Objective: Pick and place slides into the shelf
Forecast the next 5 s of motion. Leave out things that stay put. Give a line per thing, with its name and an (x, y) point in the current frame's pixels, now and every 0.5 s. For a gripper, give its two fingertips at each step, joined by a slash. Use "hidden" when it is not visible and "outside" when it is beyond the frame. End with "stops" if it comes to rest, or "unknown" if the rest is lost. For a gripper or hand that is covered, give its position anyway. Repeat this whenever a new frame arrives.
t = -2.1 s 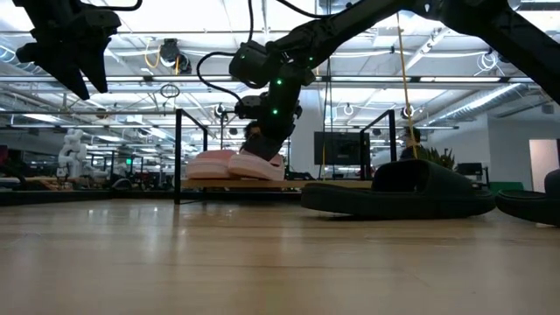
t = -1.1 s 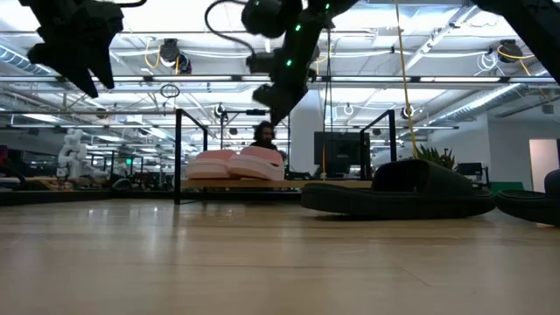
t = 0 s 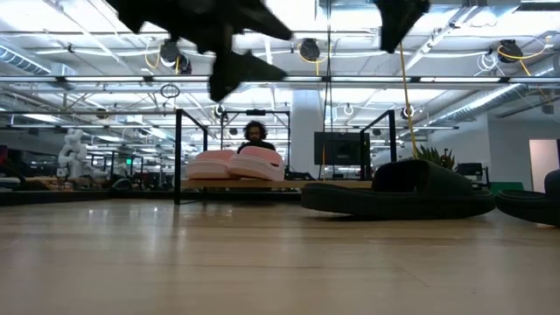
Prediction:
black slide sandal: (403, 192) (403, 192) (403, 192) (403, 192) (406, 192) (408, 192) (410, 192) (411, 192) (417, 192) stops
robot's left gripper: (282, 74)/(287, 37) (377, 126)/(395, 102) (366, 160)/(384, 156) (373, 165)/(392, 162) (377, 167)/(398, 163) (384, 173)/(404, 171) (389, 166)/(408, 166) (392, 164)/(407, 168) (400, 155)/(414, 159) (401, 177)/(415, 182) (401, 173)/(414, 174)
robot's right gripper: (382, 52)/(388, 53) (413, 80)/(421, 81) (398, 60)/(406, 67) (391, 49)/(398, 58) (389, 48)/(396, 56) (388, 47)/(395, 55) (387, 45)/(394, 54) (375, 47)/(383, 57) (354, 15)/(362, 28) stops

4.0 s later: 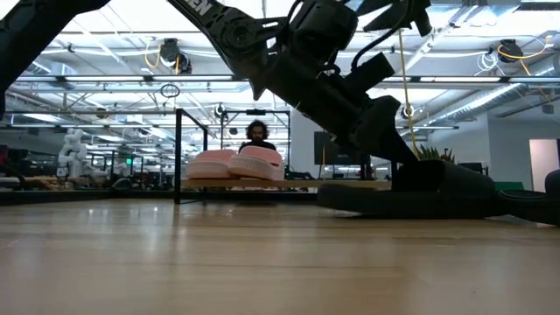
black slide sandal: (417, 192) (417, 192) (418, 192) (420, 192) (404, 178) (385, 155) (366, 103) (334, 61) (322, 101) (314, 123) (310, 140)
robot's left gripper: (400, 155)/(414, 159) (401, 177)/(415, 182) (401, 173)/(414, 174) (409, 168)/(417, 169) (412, 173)/(413, 173) (384, 137)/(384, 137) (361, 96)/(361, 96) (315, 49)/(315, 49) (305, 97)/(305, 97) (302, 132)/(302, 132) (295, 130)/(295, 130)
robot's right gripper: (354, 15)/(362, 28) (353, 11)/(361, 24) (353, 11)/(361, 24) (353, 11)/(361, 24) (352, 10)/(361, 23) (350, 1)/(358, 13) outside outside outside outside outside

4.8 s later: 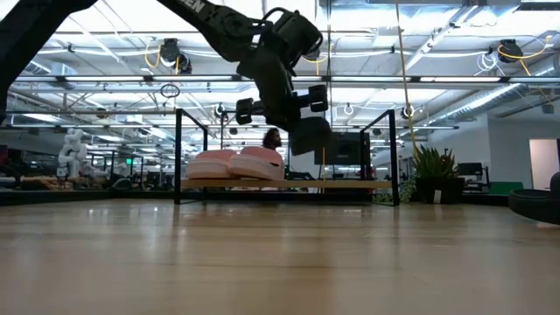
black slide sandal: (310, 136) (309, 145) (309, 153) (308, 161) (313, 163) (316, 164) (313, 165) (312, 161) (313, 161) (310, 163) (306, 166)
robot's left gripper: (294, 128)/(294, 128) (295, 141)/(295, 141) (289, 153)/(289, 153) (290, 154)/(290, 154) (291, 157)/(291, 157) (293, 158)/(293, 158) (297, 157)/(299, 157) (296, 150)/(298, 150) (294, 154)/(296, 154) (292, 157)/(294, 157) (292, 156)/(299, 155)

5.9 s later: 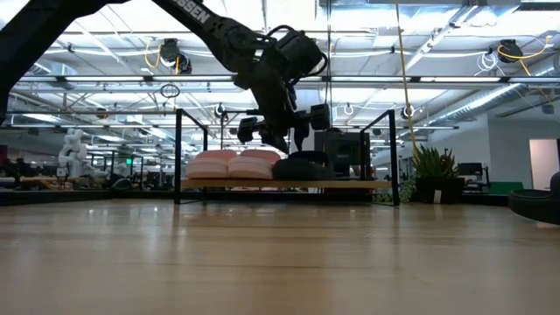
robot's left gripper: (292, 152)/(303, 150) (293, 149)/(305, 147) (301, 130)/(312, 126) (330, 115)/(340, 108) (353, 113)/(363, 106) (344, 118)/(355, 113) (344, 125)/(354, 120) (349, 136)/(359, 134) (343, 141)/(353, 139) (344, 151)/(353, 149) (341, 161)/(350, 160)

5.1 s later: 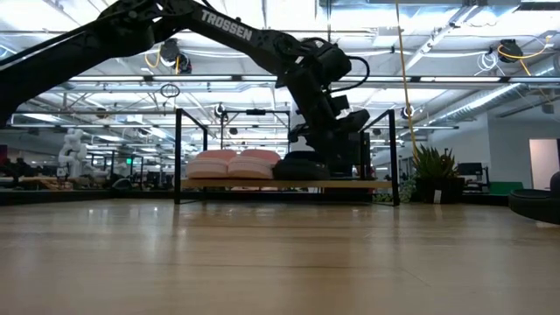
robot's left gripper: (338, 161)/(348, 160) (334, 161)/(344, 160) (334, 157)/(344, 156) (311, 101)/(320, 100) (240, 11)/(248, 8) outside outside stops
robot's right gripper: outside outside outside outside outside outside/(555, 59) outside outside outside outside outside

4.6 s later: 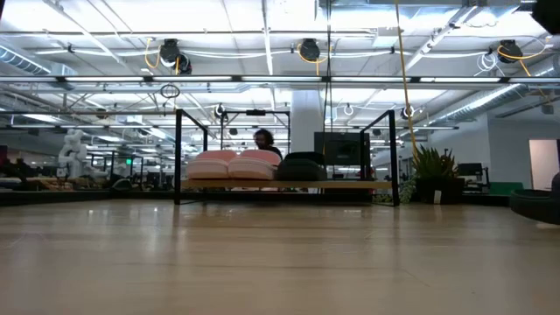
robot's right gripper: outside outside outside/(531, 107) outside outside outside outside outside outside outside outside

